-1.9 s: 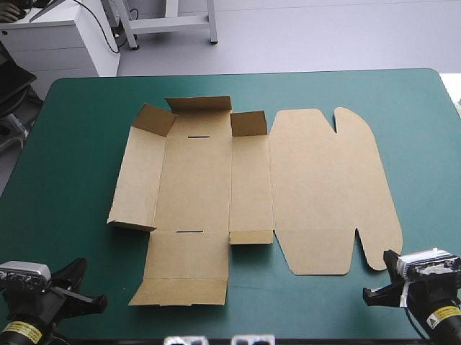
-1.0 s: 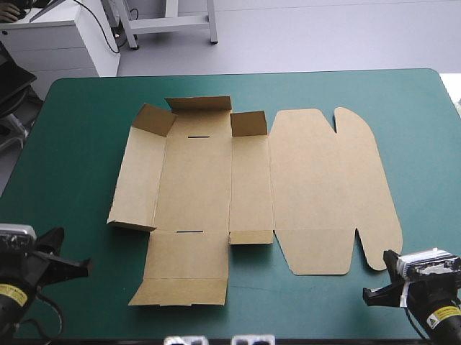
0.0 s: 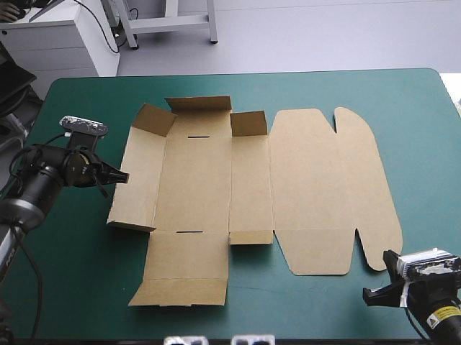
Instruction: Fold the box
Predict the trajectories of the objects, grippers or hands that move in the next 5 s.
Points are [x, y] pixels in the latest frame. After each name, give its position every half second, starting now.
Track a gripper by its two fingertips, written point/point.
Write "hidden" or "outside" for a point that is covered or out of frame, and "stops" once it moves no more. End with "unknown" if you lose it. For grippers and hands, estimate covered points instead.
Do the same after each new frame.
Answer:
brown cardboard box: [253, 196] [253, 196] [253, 196] [253, 196] [253, 196] [254, 196] [258, 198] [241, 218] [233, 229] stops
left gripper: [100, 170]/[103, 172] [110, 180]/[110, 183] [119, 188]/[116, 192] [126, 190]/[117, 198] [139, 196]/[129, 204] [144, 196]/[139, 201] [151, 166]/[149, 169] [181, 136]/[181, 140] [203, 142]/[203, 146] [201, 143]/[201, 148] [202, 139]/[202, 144]
right gripper: [385, 252]/[390, 250] [385, 252]/[390, 250] [385, 252]/[390, 250] [385, 252]/[390, 250] [385, 252]/[390, 250] [385, 252]/[390, 250] [385, 252]/[390, 250] [385, 252]/[390, 250] [385, 252]/[390, 250] [388, 247]/[393, 245] [385, 199]/[390, 196]

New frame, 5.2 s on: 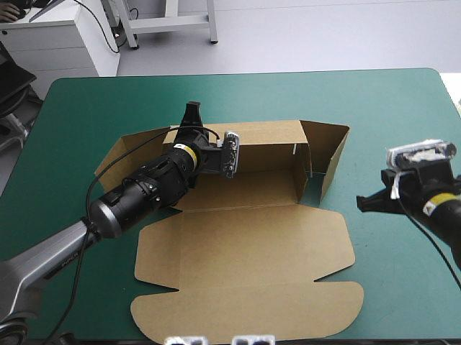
brown cardboard box: [236, 230] [238, 230] [238, 230] [234, 229] [233, 230] [233, 230] [233, 230] [233, 229] [237, 227] [241, 224] [245, 221]
left gripper: [204, 137]/[204, 142] [208, 137]/[208, 142] [208, 137]/[208, 142] [202, 133]/[202, 138] [201, 134]/[201, 139] [202, 137]/[202, 142] [201, 136]/[201, 141] [201, 136]/[201, 141] [210, 139]/[209, 155] [220, 142]/[217, 168] [225, 146]/[222, 178]
right gripper: [382, 172]/[388, 170] [354, 119]/[359, 117] [341, 129]/[345, 129] [324, 152]/[327, 151] [309, 166]/[320, 160] [294, 177]/[316, 164] [291, 177]/[316, 165] [290, 173]/[314, 167] [293, 168]/[309, 163] [295, 163]/[305, 160] [298, 156]/[303, 155]

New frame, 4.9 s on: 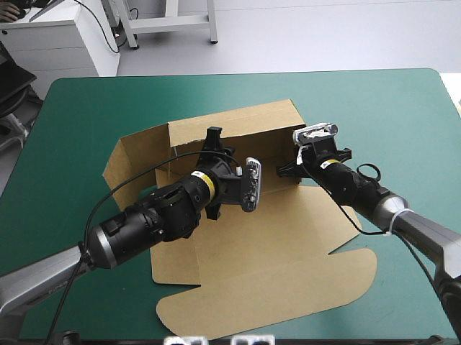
brown cardboard box: [243, 221] [256, 220] [280, 201] [282, 196] [284, 199] [287, 213] [290, 225] [292, 230] [292, 230] [292, 229] [301, 223]
left gripper: [230, 149]/[225, 181] [196, 128]/[200, 162] [105, 109]/[94, 126] [101, 134]/[87, 142] [95, 162]/[84, 164] [89, 191]/[87, 193] [83, 216]/[88, 216] [68, 221]/[73, 222] stops
right gripper: [297, 157]/[302, 155] [308, 152]/[313, 150] [336, 128]/[341, 126] [326, 121]/[331, 120] [321, 123]/[326, 122] [325, 136]/[330, 134] [328, 146]/[335, 144] [327, 140]/[346, 135] [329, 139]/[347, 134] [328, 150]/[340, 145] [334, 136]/[340, 134]

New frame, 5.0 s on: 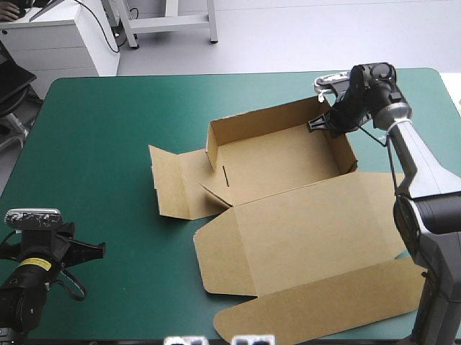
brown cardboard box: [301, 224] [318, 181] [320, 173] [312, 175] [311, 179] [311, 183] [309, 187] [304, 189] [300, 191] [285, 194] [265, 194]
left gripper: [68, 223]/[73, 224] [68, 218]/[73, 219] [80, 198]/[85, 199] [89, 134]/[94, 136] [131, 131]/[134, 133] [172, 127]/[174, 131] [205, 123]/[205, 128] [208, 121]/[208, 125] [206, 123]/[202, 127] [205, 130]/[188, 135] [189, 131]/[176, 133]
right gripper: [333, 137]/[339, 134] [374, 97]/[379, 96] [386, 91]/[391, 89] [379, 91]/[384, 90] [369, 95]/[374, 93] [360, 98]/[365, 97] [349, 101]/[354, 100] [337, 102]/[342, 101] [332, 103]/[337, 102] [314, 106]/[319, 104] [303, 108]/[308, 107]

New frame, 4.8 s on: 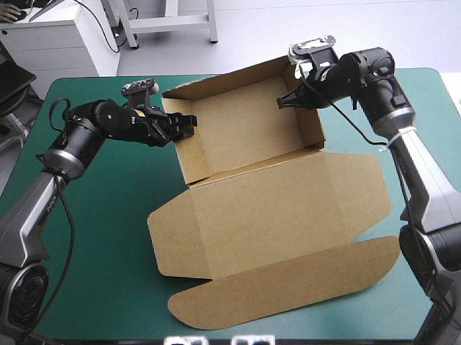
brown cardboard box: [268, 193] [257, 197] [243, 218] [242, 226] [242, 226] [240, 225] [240, 224] [239, 221] stops
left gripper: [193, 132]/[176, 136] [178, 127]/[174, 128] [174, 143]/[169, 144] [176, 154]/[171, 155] [178, 154]/[171, 154] [185, 153]/[168, 153] [188, 151]/[164, 152] [185, 142]/[159, 142] [167, 112]/[140, 114] [113, 85]/[85, 87] [79, 133]/[60, 135]
right gripper: [305, 106]/[310, 105] [298, 113]/[303, 111] [286, 134]/[292, 133] [282, 147]/[287, 145] [281, 146]/[288, 144] [277, 143]/[294, 139] [274, 139]/[297, 134] [273, 135]/[297, 129] [281, 117]/[306, 111] [292, 101]/[317, 94] [292, 115]/[311, 110]

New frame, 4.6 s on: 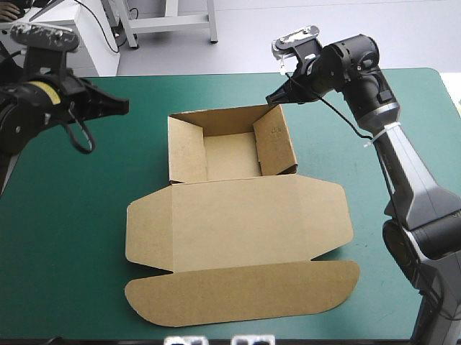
brown cardboard box: [239, 220] [243, 220] [246, 221] [277, 211] [346, 188] [381, 189] stops
left gripper: [89, 83]/[61, 85] [75, 150]/[60, 152] [60, 218]/[58, 220] [51, 259]/[57, 262] stops
right gripper: [294, 101]/[318, 95] [291, 120]/[308, 116] [289, 139]/[298, 137] [319, 146]/[324, 145] [398, 137]/[403, 137] [444, 146]/[450, 146] [440, 145]/[460, 147] outside outside [419, 183]/[426, 181] [411, 232]/[417, 230]

